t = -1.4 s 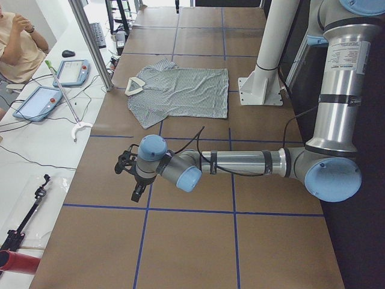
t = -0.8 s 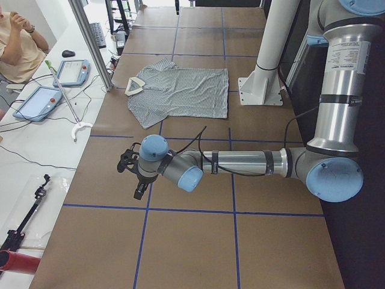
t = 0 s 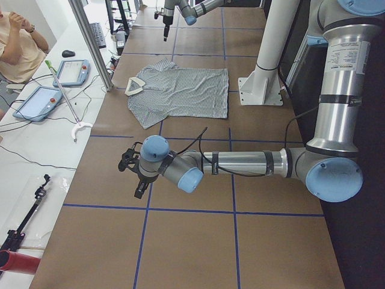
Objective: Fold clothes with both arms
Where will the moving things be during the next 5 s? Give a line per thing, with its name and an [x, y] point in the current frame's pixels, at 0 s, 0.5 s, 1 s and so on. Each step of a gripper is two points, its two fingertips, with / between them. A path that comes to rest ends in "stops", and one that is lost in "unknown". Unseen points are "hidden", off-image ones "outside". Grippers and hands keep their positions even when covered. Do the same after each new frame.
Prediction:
robot's left gripper: [140, 194]/[150, 175] [140, 194]/[150, 175] [140, 193]/[150, 175] [140, 193]/[150, 175] [140, 192]/[149, 174] [139, 190]/[149, 172] [139, 189]/[149, 172] [136, 183]/[146, 166] [138, 155]/[145, 139] [138, 134]/[143, 120] [138, 128]/[140, 114]
robot's right gripper: [165, 44]/[167, 40] [162, 55]/[165, 51] [164, 60]/[166, 56] [165, 61]/[166, 59] [165, 61]/[165, 61] [157, 69]/[157, 69] [151, 77]/[151, 77] [149, 74]/[153, 72] [153, 54]/[158, 53] [157, 48]/[161, 46] [159, 41]/[163, 39]

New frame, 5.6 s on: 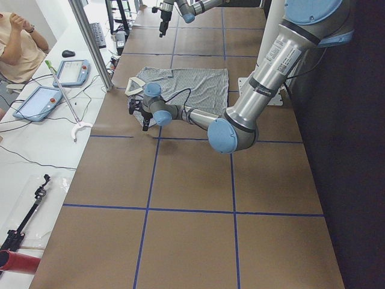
robot's left gripper: [145, 131]/[147, 120] [146, 130]/[147, 124] [145, 122]/[145, 121] [148, 102]/[148, 102] [151, 97]/[151, 96] [148, 99]/[148, 96] [156, 97]/[157, 87] [164, 105]/[165, 93] [165, 107]/[166, 96] stops
robot's right gripper: [161, 39]/[164, 38] [162, 39]/[165, 38] [162, 40]/[165, 38] [162, 40]/[165, 38] [162, 40]/[165, 39] [161, 41]/[164, 39] [161, 46]/[167, 46] [186, 61]/[192, 59] [214, 69]/[220, 65] [223, 73]/[227, 68] [223, 73]/[227, 70]

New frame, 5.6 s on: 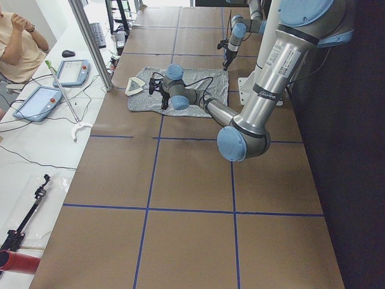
robot's left gripper: [163, 107]/[164, 96] [185, 104]/[184, 91] [220, 110]/[216, 99] [228, 119]/[225, 110] [228, 118]/[226, 113] [228, 120]/[226, 114] [228, 120]/[226, 115] [228, 119]/[227, 116] [227, 113]/[227, 113] [238, 100]/[238, 100] [243, 91]/[243, 91]
robot's right gripper: [226, 71]/[226, 71] [226, 68]/[226, 67] [226, 67]/[226, 67] [226, 67]/[226, 67] [226, 67]/[226, 67] [226, 67]/[226, 67] [226, 67]/[226, 67] [226, 67]/[226, 67] [226, 67]/[226, 67] [228, 63]/[228, 63] [225, 55]/[225, 55]

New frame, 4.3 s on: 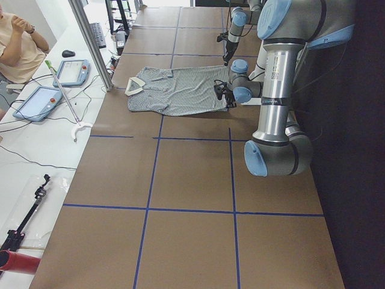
striped polo shirt: [178, 90] [183, 90] [184, 91] [176, 91] [172, 92] stops
robot's left gripper: [230, 105]/[230, 105] [248, 93]/[248, 93] [221, 90]/[221, 90] [182, 101]/[182, 101] [155, 109]/[155, 109] [149, 110]/[149, 109] [150, 112]/[149, 108] [152, 111]/[152, 106] [155, 112]/[155, 108] stops
robot's right gripper: [226, 66]/[226, 66] [229, 58]/[229, 57] [205, 55]/[205, 54] [174, 59]/[174, 59] [154, 65]/[154, 65] [150, 69]/[151, 68] [149, 65]/[153, 63] [166, 61]/[172, 59] [182, 67]/[188, 65] [185, 69]/[190, 67] [186, 71]/[191, 69]

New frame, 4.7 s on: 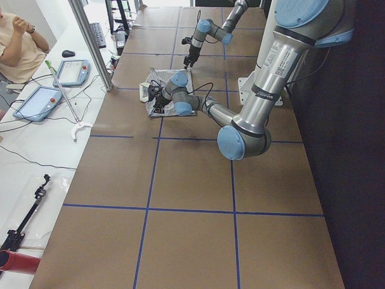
striped polo shirt: [170, 93] [172, 90] [174, 88] [179, 85] [191, 80] [196, 81] [200, 82] [200, 82] [200, 82] [200, 83] [198, 85]
robot's left gripper: [155, 113]/[155, 108] [155, 113]/[155, 108] [155, 113]/[155, 109] [155, 112]/[155, 107] [168, 95]/[167, 87] [194, 87]/[191, 73] [205, 98]/[200, 89] [205, 107]/[201, 99] [205, 108]/[201, 101] [204, 106]/[201, 101] [202, 104]/[202, 104]
robot's right gripper: [186, 70]/[191, 68] [187, 71]/[191, 69] [189, 70]/[189, 70] [201, 59]/[201, 59] [228, 58]/[228, 58] [228, 57]/[233, 53] [202, 50]/[209, 47] [190, 52]/[197, 49] [188, 54]/[195, 52] stops

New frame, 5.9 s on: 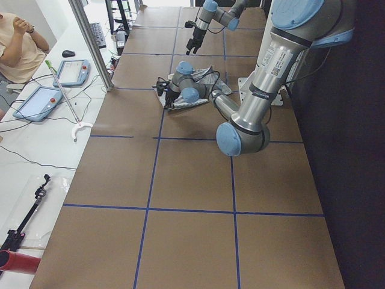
striped polo shirt: [196, 89] [189, 92] [182, 95] [175, 97] stops
robot's left gripper: [162, 110]/[162, 110] [138, 106]/[138, 105] [137, 109]/[137, 105] [135, 111]/[135, 101] [138, 108]/[138, 97] [139, 106]/[138, 95] [140, 104]/[139, 93] [144, 102]/[143, 90] [184, 102]/[180, 91] [208, 110]/[203, 102] [210, 115]/[206, 108]
robot's right gripper: [187, 56]/[194, 55] [186, 56]/[193, 55] [185, 62]/[191, 61] [191, 77]/[197, 74] [200, 84]/[206, 82] [203, 86]/[209, 84] [205, 86]/[206, 85] [205, 85]/[205, 85] [205, 81]/[206, 81] stops

